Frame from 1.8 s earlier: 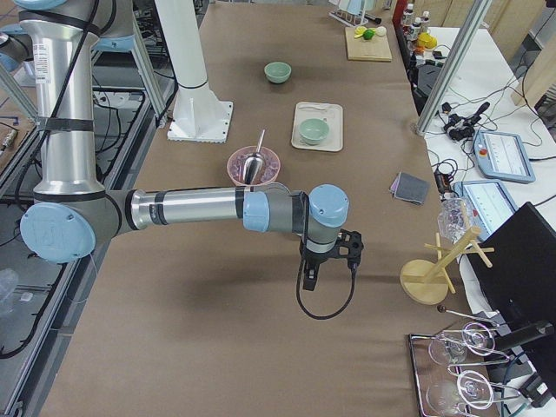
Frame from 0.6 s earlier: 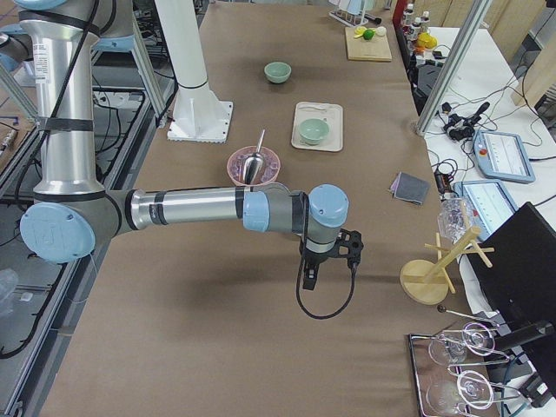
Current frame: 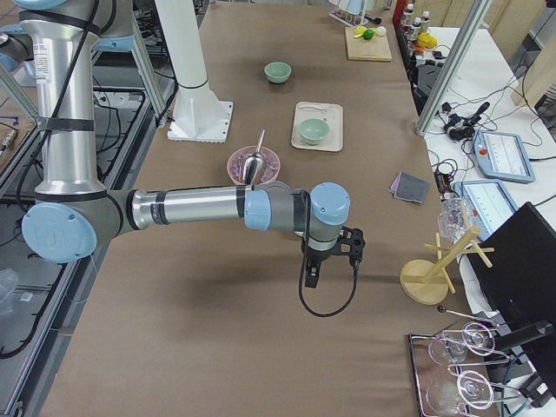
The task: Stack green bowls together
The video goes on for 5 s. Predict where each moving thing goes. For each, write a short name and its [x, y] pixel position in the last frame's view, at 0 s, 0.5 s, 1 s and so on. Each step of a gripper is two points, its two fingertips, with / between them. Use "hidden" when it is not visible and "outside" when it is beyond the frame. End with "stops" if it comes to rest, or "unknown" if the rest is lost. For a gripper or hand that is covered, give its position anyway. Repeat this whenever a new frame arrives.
robot's left gripper: outside/[312, 1] outside/[312, 1] outside/[312, 1] outside/[312, 1] outside/[312, 2] outside/[312, 2] outside/[312, 2] outside/[317, 1] [323, 6]/[322, 11] [324, 20]/[322, 25] [309, 41]/[308, 44]
robot's right gripper: [313, 252]/[310, 282] [313, 252]/[310, 282] [313, 252]/[310, 282] [313, 252]/[310, 282] [314, 252]/[311, 281] [314, 251]/[312, 281] [314, 251]/[312, 281] [316, 242]/[314, 272] [322, 224]/[325, 253] [322, 216]/[329, 242] [322, 223]/[330, 249]

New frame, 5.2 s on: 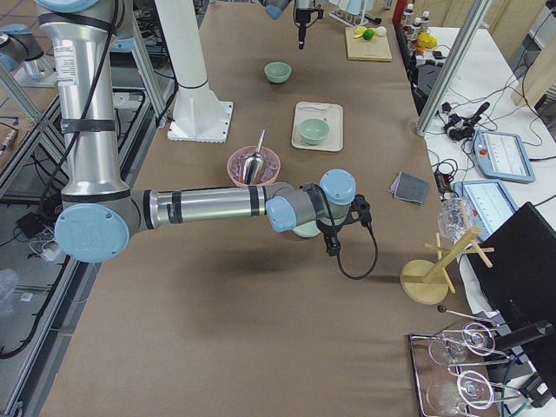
green bowl: [277, 72] [277, 72] [277, 72] [279, 71] [282, 69] [288, 70] [295, 74] [301, 78] [306, 82] [308, 86] [314, 98]
robot's left gripper: [302, 48]/[300, 51] [288, 60]/[286, 64] [281, 66]/[280, 69] [280, 68]/[280, 68] [280, 64]/[280, 64] [290, 70]/[290, 70] [294, 71]/[294, 71] [302, 78]/[302, 78] [303, 80]/[304, 80] [305, 81]/[305, 81] [312, 93]/[312, 93]
robot's right gripper: [322, 224]/[330, 250] [322, 225]/[329, 251] [322, 225]/[329, 251] [322, 226]/[329, 252] [327, 224]/[334, 250] [323, 215]/[332, 239] [313, 219]/[322, 242] [309, 228]/[314, 241] [312, 237]/[313, 238] [315, 232]/[315, 233] [322, 219]/[322, 220]

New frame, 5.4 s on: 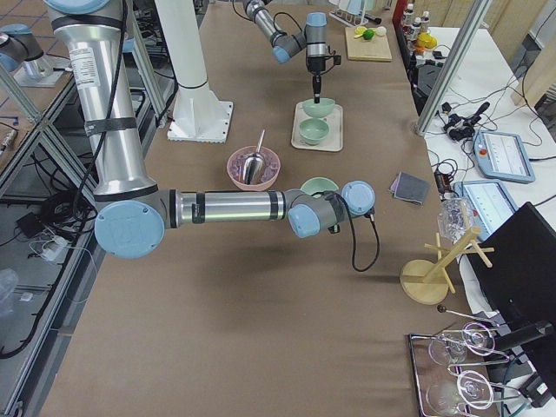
green bowl: [319, 108] [317, 115] [315, 122] [314, 128] stops
green bowl: [319, 191] [320, 190] [321, 188] [326, 179] [340, 147] [334, 120] [326, 114] [319, 115] [314, 117] [314, 120] [314, 124]
robot's left gripper: [316, 104]/[316, 104] [312, 114]/[312, 114] [313, 117]/[313, 117] [315, 113]/[316, 116] [325, 94]/[329, 97] [331, 71]/[335, 72] stops
robot's right gripper: [323, 216]/[323, 217] [324, 215]/[324, 216] [325, 213]/[325, 215] [328, 209]/[328, 210] [343, 174]/[343, 176] [339, 140]/[339, 141] [326, 132]/[326, 133] [320, 130]/[321, 131] stops

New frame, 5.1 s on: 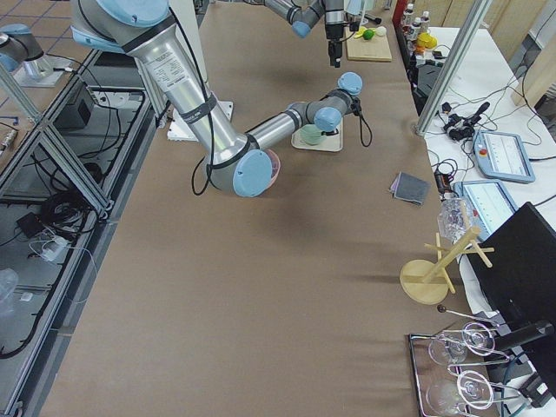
robot's left gripper: [331, 68]/[336, 69] [331, 68]/[336, 69] [337, 62]/[339, 65] [346, 46]/[347, 53] [343, 15]/[342, 24] outside outside outside outside outside/[325, 3] outside/[326, 4]
robot's right gripper: [320, 128]/[322, 134] [320, 118]/[327, 136] [331, 128]/[339, 145] [350, 162]/[359, 180] [359, 207]/[369, 230] [341, 251]/[348, 280] [322, 243]/[326, 273] [317, 258]/[320, 289] [319, 273]/[320, 305] [321, 256]/[321, 287] [320, 257]/[319, 288]

